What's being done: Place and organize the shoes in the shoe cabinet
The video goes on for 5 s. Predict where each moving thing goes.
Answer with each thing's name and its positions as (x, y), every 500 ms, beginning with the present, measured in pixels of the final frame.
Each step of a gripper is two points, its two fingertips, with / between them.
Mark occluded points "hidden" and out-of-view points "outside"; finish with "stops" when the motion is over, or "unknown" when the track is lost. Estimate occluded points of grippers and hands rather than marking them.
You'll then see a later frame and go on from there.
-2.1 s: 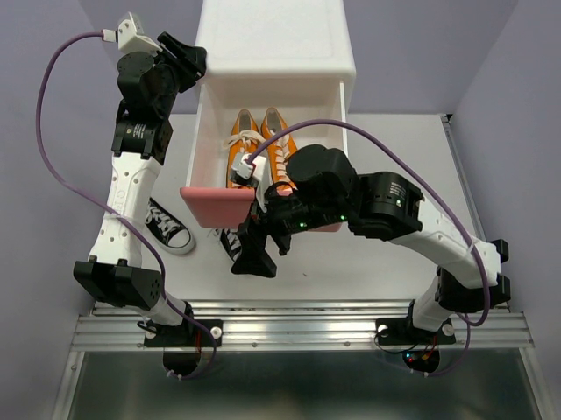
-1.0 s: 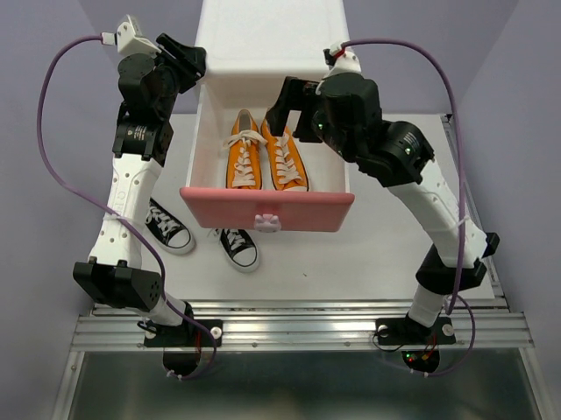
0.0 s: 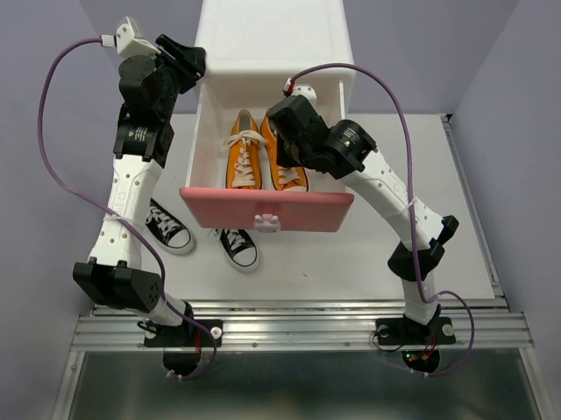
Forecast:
dark pink drawer: (268, 157) (268, 157) (268, 157) (268, 157) (268, 157) (268, 157) (268, 157) (268, 157) (270, 149) (276, 120) (276, 107)
orange sneaker: (245, 152) (245, 152) (245, 152) (245, 152) (245, 152) (245, 152) (245, 152) (245, 152) (246, 138) (251, 100) hidden
orange sneaker: (284, 152) (285, 152) (285, 152) (284, 152) (283, 152) (283, 151) (283, 151) (283, 151) (284, 137) (285, 100) hidden
robot's right gripper: (279, 154)/(283, 154) (282, 152)/(286, 152) (280, 154)/(284, 154) (278, 153)/(284, 153) (257, 139)/(294, 139) (236, 121)/(268, 105) (216, 240)/(221, 194) (236, 311)/(234, 265) (243, 272)/(259, 234) (256, 176)/(285, 154) (268, 139)/(301, 126)

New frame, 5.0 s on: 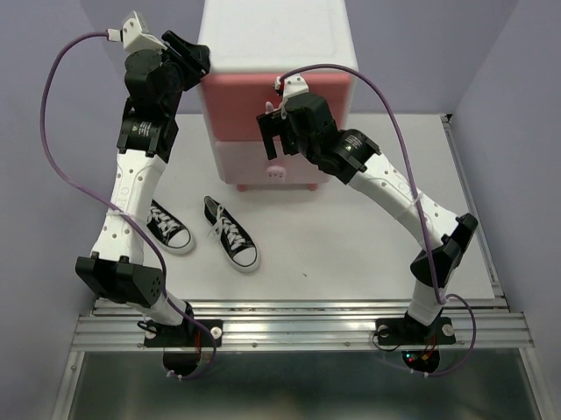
light pink drawer: (276, 163) (276, 163) (276, 163) (276, 163) (279, 171) (280, 194) (274, 205) stops
robot's left gripper: (193, 59)/(207, 49) (193, 58)/(207, 49) (192, 59)/(206, 49) (192, 59)/(206, 49) (195, 61)/(209, 51) (195, 61)/(209, 51) (195, 61)/(208, 51) (195, 61)/(208, 50) (185, 72)/(211, 53) (154, 136)/(179, 113) (189, 206)/(209, 185)
robot's right gripper: (269, 138)/(302, 126) (270, 173)/(299, 158) (257, 177)/(288, 173) (257, 166)/(287, 168) (273, 185)/(292, 186) (268, 241)/(288, 239) (261, 272)/(280, 268) (248, 290)/(280, 280) (247, 258)/(280, 245) (293, 200)/(329, 203) (310, 194)/(346, 202)

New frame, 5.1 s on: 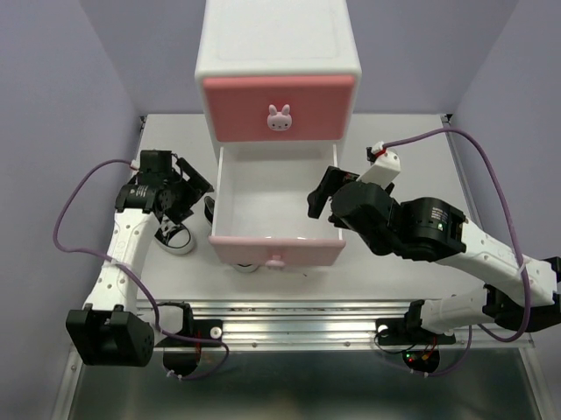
black sneaker: (231, 234) (231, 234) (231, 234) (231, 234) (219, 230) (169, 198) (151, 142) (190, 146) (245, 169) (272, 185) (287, 193)
robot's left gripper: (191, 209)/(211, 189) (192, 210)/(209, 190) (195, 210)/(212, 191) (207, 221)/(218, 209) (203, 211)/(203, 211) (141, 179)/(141, 179) (107, 103)/(107, 103) (161, 117)/(161, 117) (234, 131)/(234, 131) (259, 162)/(259, 162) (274, 166)/(274, 166)
robot's right gripper: (310, 195)/(346, 203) (310, 203)/(346, 210) (310, 209)/(346, 216) (310, 211)/(346, 218) (313, 213)/(349, 221) (317, 212)/(353, 220) (322, 206)/(358, 215) (324, 206)/(359, 215) (322, 210)/(357, 218) (325, 211)/(359, 220) (329, 213)/(363, 222)

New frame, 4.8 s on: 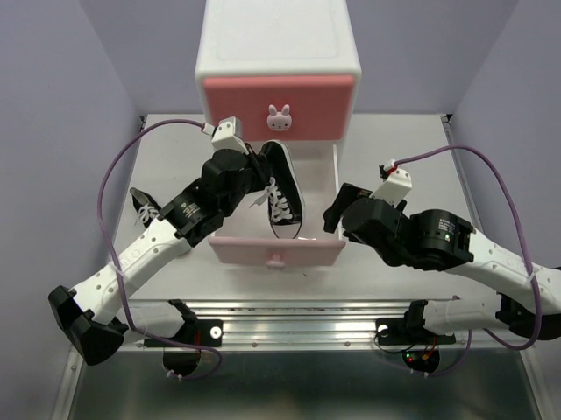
black sneaker: (282, 190) (294, 198) (291, 204) stops
black sneaker: (160, 223) (160, 223) (160, 223) (160, 223) (160, 223) (160, 223) (160, 223) (160, 223) (160, 223) (159, 218) (184, 150)
robot's left gripper: (268, 162)/(268, 162) (282, 173)/(282, 173) (284, 181)/(284, 181) (287, 181)/(287, 181) (279, 174)/(298, 170) (257, 155)/(289, 146) (174, 162)/(199, 138) (141, 210)/(161, 187) (146, 222)/(163, 203) (151, 206)/(151, 206) (165, 125)/(166, 125)
robot's right gripper: (326, 212)/(361, 221) (329, 213)/(364, 222) (330, 215)/(364, 223) (331, 215)/(366, 224) (333, 213)/(368, 222) (339, 214)/(373, 223) (335, 220)/(370, 228) stops

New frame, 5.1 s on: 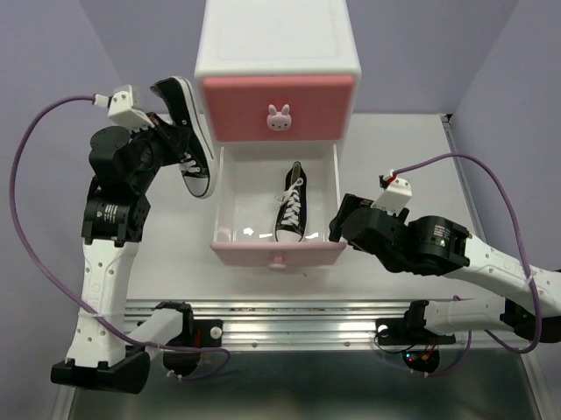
black sneaker: (188, 136) (242, 177) (249, 187) (254, 192) (258, 193) (262, 195) stops
robot's left gripper: (184, 128)/(185, 127) (239, 165)/(240, 165) (247, 179)/(248, 179) (259, 186)/(260, 186) (260, 183)/(262, 183) (266, 186)/(267, 186) (264, 184)/(277, 184) (252, 166)/(282, 162) (184, 117)/(218, 102) (162, 64)/(193, 48) (184, 46)/(212, 34)
robot's right gripper: (332, 223)/(367, 230) (333, 225)/(368, 232) (335, 226)/(369, 234) (335, 228)/(369, 235) (335, 229)/(370, 236) (336, 226)/(371, 234) (337, 225)/(372, 233) (334, 225)/(369, 230) (263, 243)/(292, 222) (253, 302)/(271, 269) (262, 284)/(295, 273)

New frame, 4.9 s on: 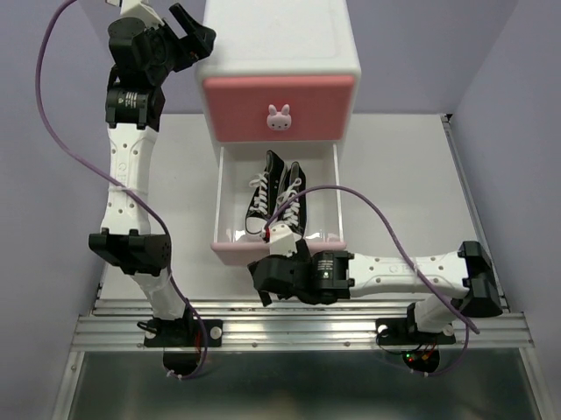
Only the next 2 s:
light pink drawer: (278, 206) (279, 206) (279, 204) (283, 176) (277, 161)
black sneaker: (291, 204) (291, 204) (292, 201) (293, 154) hidden
black sneaker: (265, 196) (265, 196) (266, 194) (265, 154) hidden
robot's right gripper: (263, 288)/(294, 273) (261, 265)/(295, 267) (269, 257)/(290, 256) (273, 194)/(293, 195) (258, 162)/(285, 161)

